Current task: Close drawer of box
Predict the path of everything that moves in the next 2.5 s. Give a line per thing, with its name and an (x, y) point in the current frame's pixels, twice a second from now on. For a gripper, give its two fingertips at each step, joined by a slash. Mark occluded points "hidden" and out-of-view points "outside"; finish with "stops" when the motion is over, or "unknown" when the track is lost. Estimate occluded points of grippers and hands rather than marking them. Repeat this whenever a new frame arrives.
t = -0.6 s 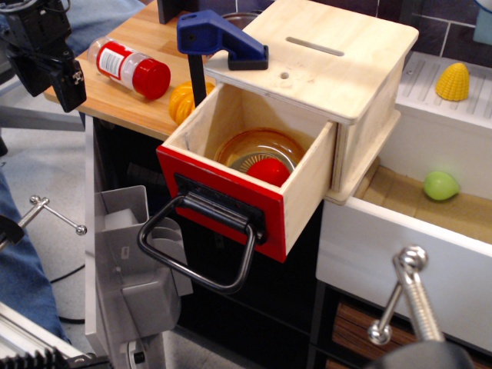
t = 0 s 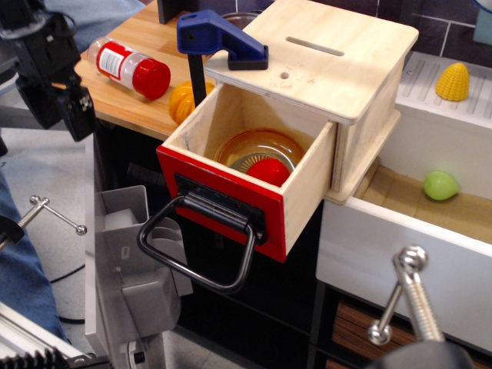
wooden drawer with red front and black handle: (248, 169) (248, 169) (248, 169) (249, 169) (253, 167) (259, 163)
black robot gripper: (48, 128)/(80, 140) (76, 116)/(114, 124) (140, 183)/(197, 201) (168, 230)/(230, 251) (180, 232)/(239, 251) (187, 229)/(246, 246)

